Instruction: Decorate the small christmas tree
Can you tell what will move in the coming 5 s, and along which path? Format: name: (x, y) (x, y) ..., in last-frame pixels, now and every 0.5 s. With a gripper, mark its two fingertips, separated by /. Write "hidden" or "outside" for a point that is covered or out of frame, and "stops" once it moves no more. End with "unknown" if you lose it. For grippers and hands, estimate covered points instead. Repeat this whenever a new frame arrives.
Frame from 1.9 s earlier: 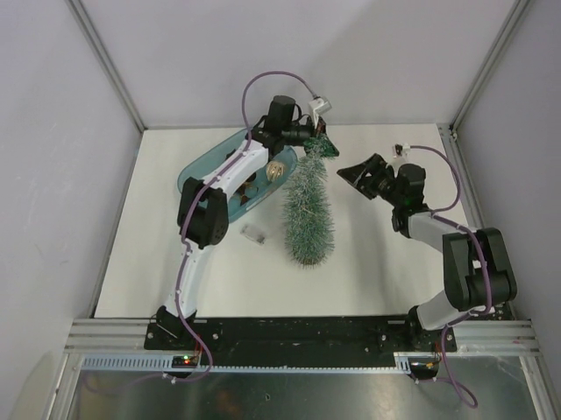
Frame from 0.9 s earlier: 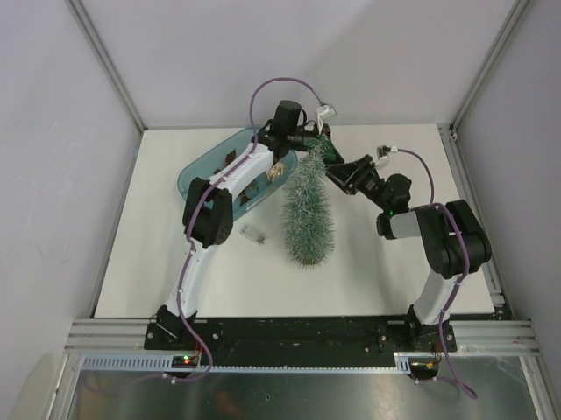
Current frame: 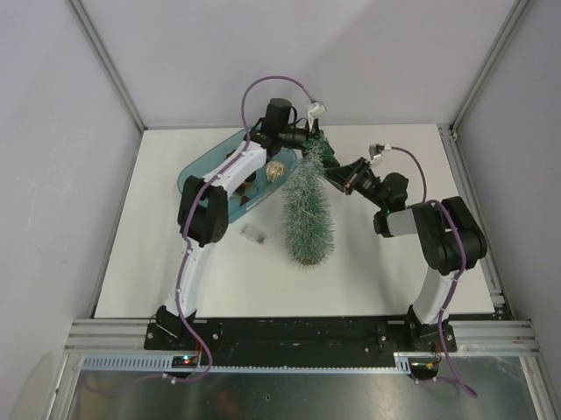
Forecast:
robot's left gripper: (335, 154)/(340, 166) (306, 141)/(317, 152) (280, 144)/(293, 155) (270, 155)/(283, 169) (266, 159)/(280, 174) (265, 161)/(279, 176) (252, 157)/(272, 167) (223, 153)/(248, 158) (219, 154)/(242, 158) (221, 164)/(234, 166) (230, 169)/(244, 171)
robot's right gripper: (321, 169)/(321, 169) (348, 170)/(348, 170) (350, 194)/(350, 194) (342, 242)/(342, 242) (328, 263)/(328, 263) (313, 266)/(324, 263) (308, 279)/(329, 271) (333, 276)/(357, 270) (370, 223)/(399, 226) (365, 216)/(396, 218) (362, 215)/(392, 218)

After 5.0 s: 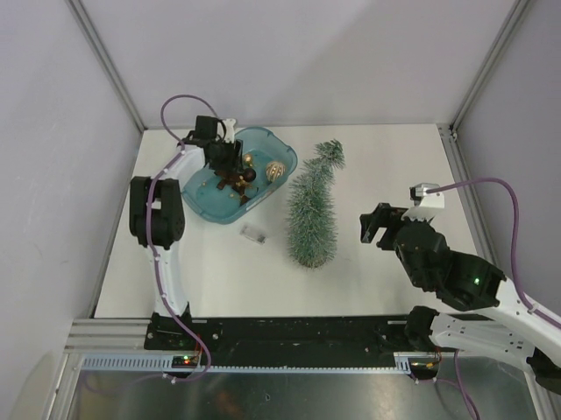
gold ribbed ball ornament: (275, 171) (275, 171) (275, 171) (274, 170) (272, 164) (267, 143) (262, 121) (287, 140) (299, 150) (309, 151) (302, 143)
robot's left gripper: (230, 169)/(244, 171) (265, 145)/(285, 154) (267, 161)/(286, 169) (268, 169)/(283, 174) (263, 159)/(278, 165) (238, 118)/(257, 131) (251, 111)/(266, 135) (282, 129)/(289, 155) (298, 142)/(301, 166) (305, 143)/(308, 165) (301, 136)/(305, 158)
robot's right gripper: (362, 215)/(392, 217) (360, 216)/(390, 218) (361, 215)/(391, 218) (363, 214)/(393, 217) (364, 213)/(394, 216) (364, 208)/(394, 210) (365, 207)/(395, 209) (361, 204)/(391, 206) (359, 195)/(388, 198) (356, 190)/(384, 193) (353, 189)/(381, 192)

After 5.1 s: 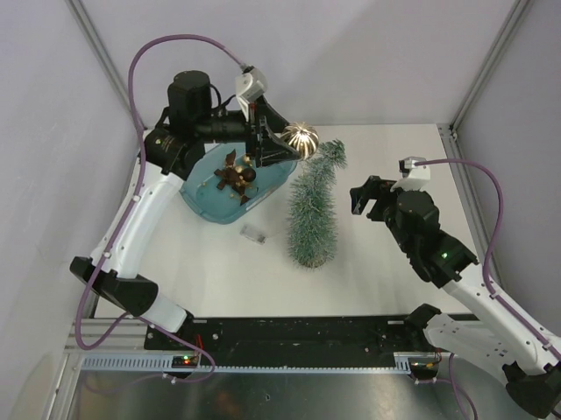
gold ribbed ball ornament: (299, 141) (292, 137) (300, 143) (305, 146) (307, 155) (307, 159) (307, 160) (309, 166) (308, 170) (304, 178) (293, 175)
robot's left gripper: (295, 131)/(300, 153) (288, 128)/(294, 150) (296, 134)/(301, 156) (302, 137)/(306, 159) (304, 148)/(307, 168) (304, 152)/(307, 171) (302, 151)/(305, 171) (306, 155)/(308, 176) (306, 162)/(309, 181) (298, 175)/(301, 195) (289, 165)/(295, 184)

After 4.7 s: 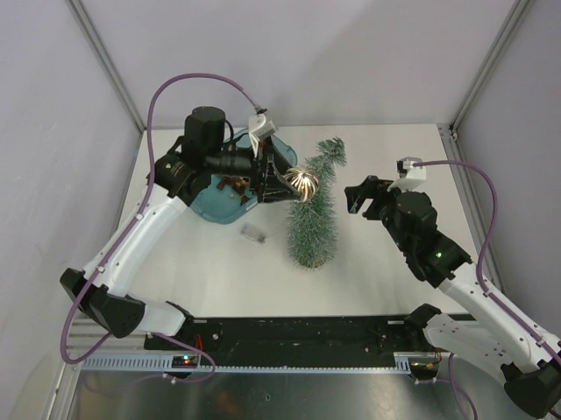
gold ribbed ball ornament: (301, 184) (287, 167) (284, 170) (287, 175) (285, 172) (276, 170) (284, 168) (296, 155) (302, 154) (306, 158) (308, 166)
robot's left gripper: (297, 174)/(300, 194) (279, 155)/(287, 175) (280, 162)/(286, 181) (283, 169)/(289, 187) (280, 165)/(287, 182) (271, 159)/(277, 182) (280, 160)/(285, 195) (292, 135)/(300, 169) (301, 139)/(307, 170) (302, 144)/(307, 176) (304, 152)/(308, 183)
robot's right gripper: (348, 188)/(373, 190) (348, 187)/(373, 189) (342, 183)/(367, 185) (336, 178)/(359, 180) (334, 178)/(357, 180) (352, 177)/(376, 179) (370, 173)/(395, 174) (344, 174)/(370, 174) (336, 168)/(360, 168) stops

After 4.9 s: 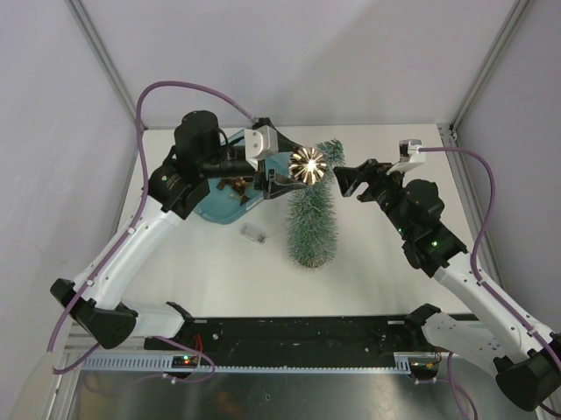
gold ribbed ball ornament: (308, 165) (309, 168) (305, 167) (300, 161) (295, 155) (295, 156) (299, 159) (295, 168) (289, 187) (285, 195) (282, 203)
robot's left gripper: (304, 152)/(308, 183) (305, 155)/(308, 186) (301, 154)/(305, 185) (297, 144)/(304, 175) (284, 137)/(295, 166) (289, 145)/(297, 173) (293, 146)/(301, 174) (292, 154)/(296, 184) (288, 171)/(285, 205) (286, 178)/(280, 213) (283, 190)/(273, 226)
robot's right gripper: (336, 167)/(359, 167) (336, 167)/(359, 167) (337, 169)/(360, 168) (338, 168)/(360, 168) (338, 168)/(360, 168) (339, 168)/(361, 168) (339, 170)/(361, 170) (349, 169)/(371, 166) (326, 196)/(347, 179) (294, 219)/(315, 197) (296, 217)/(316, 194)

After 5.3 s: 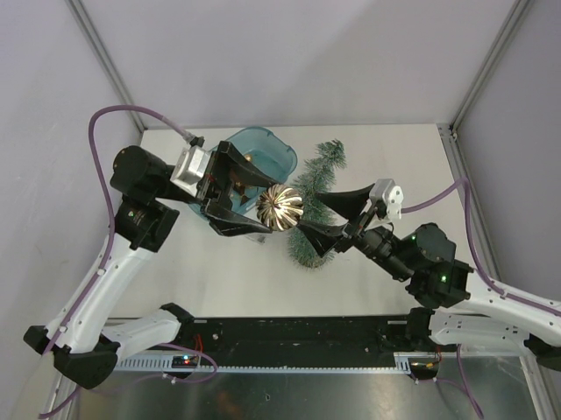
gold ribbed ball ornament: (280, 207) (279, 209) (279, 210) (278, 212) (277, 215) (277, 214) (278, 211) (279, 208) (279, 197) (283, 182) (288, 173)
robot's left gripper: (283, 190)/(273, 226) (283, 192)/(273, 227) (283, 193)/(272, 229) (282, 194)/(272, 230) (281, 196)/(269, 233) (280, 197)/(268, 234) (280, 194)/(269, 232) (281, 192)/(271, 229) (281, 187)/(272, 224) (281, 159)/(279, 195) (286, 158)/(285, 192)
robot's right gripper: (295, 219)/(315, 194) (289, 215)/(309, 191) (285, 213)/(306, 189) (283, 212)/(303, 189) (275, 215)/(294, 192) (273, 217)/(290, 195) (285, 208)/(302, 190) (292, 205)/(309, 189) (298, 202)/(314, 187) (295, 217)/(314, 200) (327, 202)/(348, 189)

